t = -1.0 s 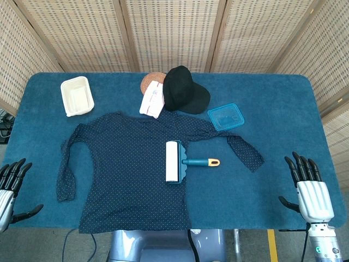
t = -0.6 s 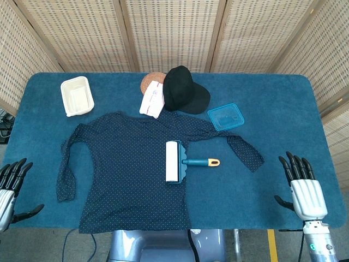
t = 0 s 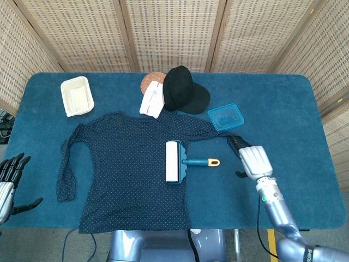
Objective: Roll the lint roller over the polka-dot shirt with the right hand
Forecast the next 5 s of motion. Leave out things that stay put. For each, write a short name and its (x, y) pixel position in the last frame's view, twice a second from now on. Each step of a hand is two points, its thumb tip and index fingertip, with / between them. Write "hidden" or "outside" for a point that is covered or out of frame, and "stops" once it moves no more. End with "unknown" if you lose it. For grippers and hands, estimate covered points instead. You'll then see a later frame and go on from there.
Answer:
teal lint roller with white roll: (186, 162) (186, 162) (186, 162) (186, 162) (186, 163) (182, 160) (166, 156) (152, 170) (161, 168) (182, 156) (180, 157)
right robot hand: (236, 172)/(229, 138) (206, 172)/(200, 150) (200, 168)/(196, 153) (196, 166)/(193, 155) (190, 165)/(188, 157) (187, 163)/(184, 154) (167, 158)/(164, 151) (149, 169)/(147, 162) (159, 168)/(157, 161) (180, 155)/(178, 149) (178, 156)/(176, 150)

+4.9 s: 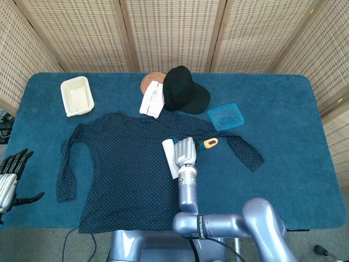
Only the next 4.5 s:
teal lint roller with white roll: (184, 153) (161, 169) (167, 164) (184, 153) (166, 164) (157, 173) (178, 159) (186, 160) stops
right robot hand: (183, 153)/(181, 147) (159, 168)/(158, 162) (165, 163)/(164, 156) (182, 152)/(181, 145) (163, 165)/(162, 158) (154, 174)/(153, 167) (176, 161)/(174, 150) (186, 163)/(181, 135) (217, 166)/(210, 128) (260, 176)/(261, 139)

